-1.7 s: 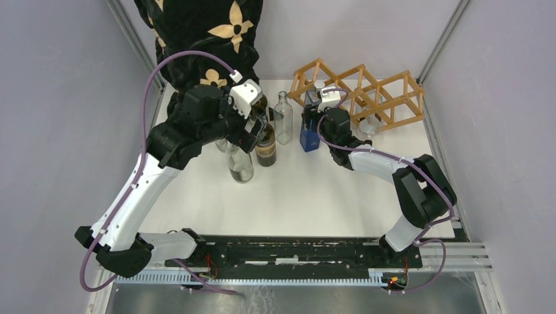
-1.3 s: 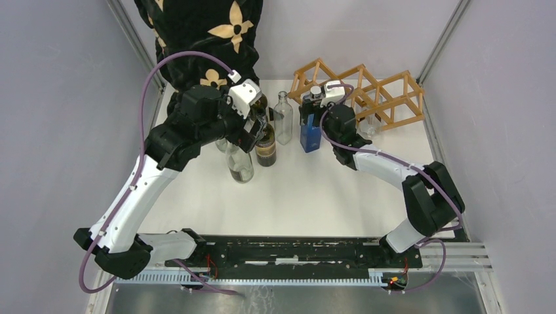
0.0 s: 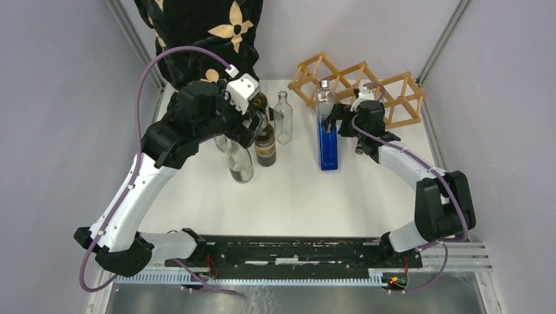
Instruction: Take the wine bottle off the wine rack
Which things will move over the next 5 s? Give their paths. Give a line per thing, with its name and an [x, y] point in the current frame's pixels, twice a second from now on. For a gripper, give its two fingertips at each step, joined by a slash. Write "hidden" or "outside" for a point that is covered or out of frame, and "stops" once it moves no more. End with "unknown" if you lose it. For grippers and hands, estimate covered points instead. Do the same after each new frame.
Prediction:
blue square bottle: [327, 128] [317, 143] [311, 153] [311, 153] [310, 135] [309, 115] [305, 117] stops
robot's right gripper: [324, 123]/[344, 125] [308, 134]/[331, 131] [296, 137]/[317, 130] [292, 135]/[310, 128] [302, 129]/[317, 126] [305, 102]/[321, 99] [298, 107]/[314, 101] [294, 110]/[317, 100] [309, 105]/[334, 97] [351, 131]/[372, 141] [351, 130]/[366, 146]

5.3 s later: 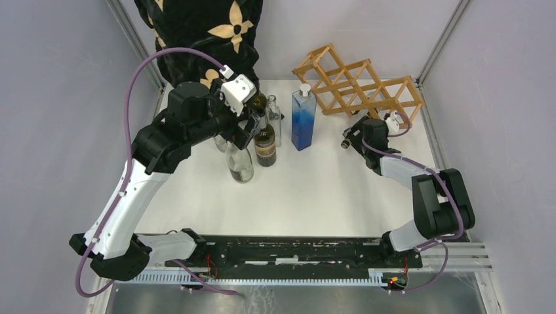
clear labelled bottle with black cap: [363, 121] [363, 121] [356, 130] [348, 143] [342, 150] [338, 153] [333, 158] [324, 167] [318, 171] [313, 165] [312, 164]
robot's left gripper: [237, 106]/[259, 128] [237, 106]/[259, 128] [237, 106]/[259, 128] [238, 107]/[260, 130] [240, 110]/[261, 133] [253, 122]/[267, 149] [279, 139]/[283, 168] [318, 151]/[314, 179] [317, 158]/[313, 184] [311, 155]/[312, 176] [317, 156]/[319, 175]
robot's right gripper: [347, 131]/[360, 145] [346, 134]/[351, 138] [340, 143]/[345, 148] [337, 163]/[342, 167] [339, 171]/[344, 175] [348, 173]/[355, 175] [343, 170]/[351, 170] [337, 178]/[344, 177] [331, 181]/[338, 180] [330, 167]/[352, 164] [327, 168]/[343, 154]

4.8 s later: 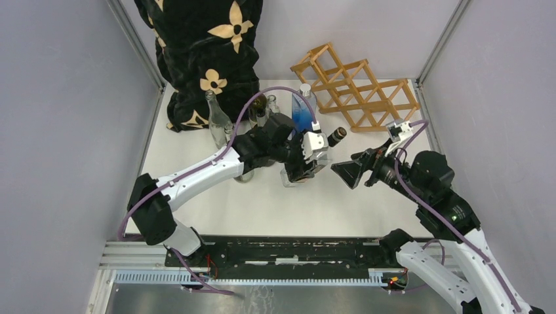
clear labelled bottle with black cap: [310, 161] [314, 167] [312, 171] [328, 161] [333, 153] stops
robot's left gripper: [310, 156]/[314, 176] [321, 168]/[319, 186] [318, 175]/[315, 192] [285, 136]/[292, 155] [208, 118]/[230, 133] [188, 151]/[211, 156] [188, 149]/[211, 153] [190, 155]/[212, 158] [193, 156]/[215, 159] [195, 155]/[216, 157] [196, 148]/[217, 150]
robot's right gripper: [331, 164]/[350, 155] [319, 167]/[333, 149] [311, 170]/[316, 156] [322, 158]/[338, 149] [326, 149]/[345, 144] [325, 144]/[343, 140] [324, 143]/[347, 138] [335, 143]/[360, 137] [371, 162]/[397, 170] [395, 165]/[419, 179] [395, 160]/[420, 172]

